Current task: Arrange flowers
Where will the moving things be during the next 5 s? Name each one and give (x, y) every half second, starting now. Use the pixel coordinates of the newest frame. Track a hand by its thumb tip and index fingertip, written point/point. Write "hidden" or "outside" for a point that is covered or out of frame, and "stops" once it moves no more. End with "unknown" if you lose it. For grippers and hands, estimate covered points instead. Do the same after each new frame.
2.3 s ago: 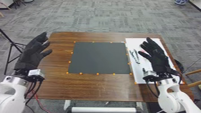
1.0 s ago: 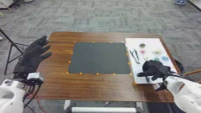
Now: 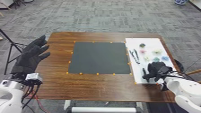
left hand: (50, 53)/(49, 46) (50, 50)/(49, 43) (50, 46)/(49, 39) (49, 44)/(49, 37) (49, 48)/(48, 40) (48, 50)/(48, 43) (48, 50)/(48, 43) (48, 51)/(47, 44) (47, 50)/(47, 43) (48, 48)/(47, 41) (58, 41)/(58, 34)
right hand: (143, 77)/(149, 71) (137, 69)/(143, 63) (132, 60)/(137, 54) (128, 56)/(133, 50) (132, 70)/(138, 62) (138, 77)/(142, 72) (142, 74)/(144, 77) (141, 76)/(144, 76) (141, 76)/(143, 77) (132, 67)/(135, 68) (105, 58)/(108, 60)

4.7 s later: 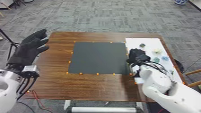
left hand: (49, 47)/(48, 40) (60, 37)/(61, 29) (68, 32)/(69, 24) (75, 33)/(76, 26) (78, 33)/(79, 26) (79, 32)/(81, 25) (80, 32)/(82, 25) (75, 35)/(76, 28) (65, 40)/(65, 33) (55, 45)/(55, 38) (53, 47)/(52, 40)
right hand: (127, 61)/(130, 62) (96, 57)/(99, 59) (82, 59)/(85, 60) (82, 65)/(85, 65) (79, 65)/(83, 65) (78, 66)/(82, 64) (78, 65)/(82, 62) (94, 63)/(99, 60) (121, 60)/(127, 57) (148, 57)/(156, 54) (158, 64)/(164, 63)

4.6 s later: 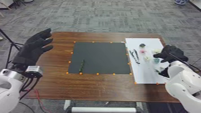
branched leafy sprig: (166, 74) (166, 74) (166, 74) (154, 60) (118, 54) (96, 61) (95, 63) (95, 65) (92, 63) stops
left hand: (53, 46)/(52, 39) (53, 47)/(52, 40) (52, 48)/(52, 41) (48, 46)/(48, 39) (49, 44)/(48, 36) (42, 51)/(41, 44) (39, 54)/(38, 46) (39, 54)/(38, 47) stops
right hand: (154, 56)/(161, 53) (159, 66)/(164, 65) (165, 76)/(167, 78) (153, 63)/(156, 64) (116, 56)/(119, 58) (93, 61)/(96, 62) (94, 64)/(97, 65) (95, 63)/(98, 65) (95, 60)/(99, 59) (98, 61)/(94, 54) (99, 65)/(92, 57)

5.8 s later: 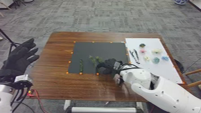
right hand: (99, 70)/(97, 68) (99, 70)/(96, 66) (101, 68)/(94, 62) (109, 68)/(103, 63) (108, 74)/(102, 71) (105, 75)/(100, 72) (114, 67)/(115, 63) (124, 58)/(130, 53) (128, 60)/(134, 55) (132, 61)/(137, 56) (132, 60)/(136, 58)

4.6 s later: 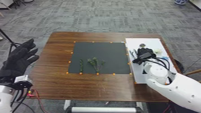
dark forked stem: (135, 56) (134, 56) (132, 56) (120, 61) (113, 64) (110, 64) (108, 65) (108, 65) (108, 65) (110, 65) (110, 65)
right hand: (133, 62)/(138, 56) (132, 60)/(136, 58) (130, 60)/(132, 60) (119, 65)/(122, 65) (112, 68)/(115, 67) (109, 68)/(113, 67) (109, 65)/(110, 62) (109, 63)/(104, 59) (108, 66)/(103, 64) (109, 65)/(105, 65) (110, 65)/(107, 64)

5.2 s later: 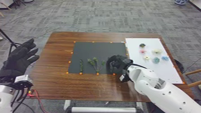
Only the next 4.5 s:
right hand: (111, 64)/(108, 64) (109, 66)/(107, 62) (134, 50)/(136, 42) (150, 55)/(154, 47) (145, 58)/(148, 51) (142, 62)/(144, 56) (145, 58)/(147, 55) (144, 58)/(146, 53) (144, 59)/(147, 55) (142, 58)/(145, 53)

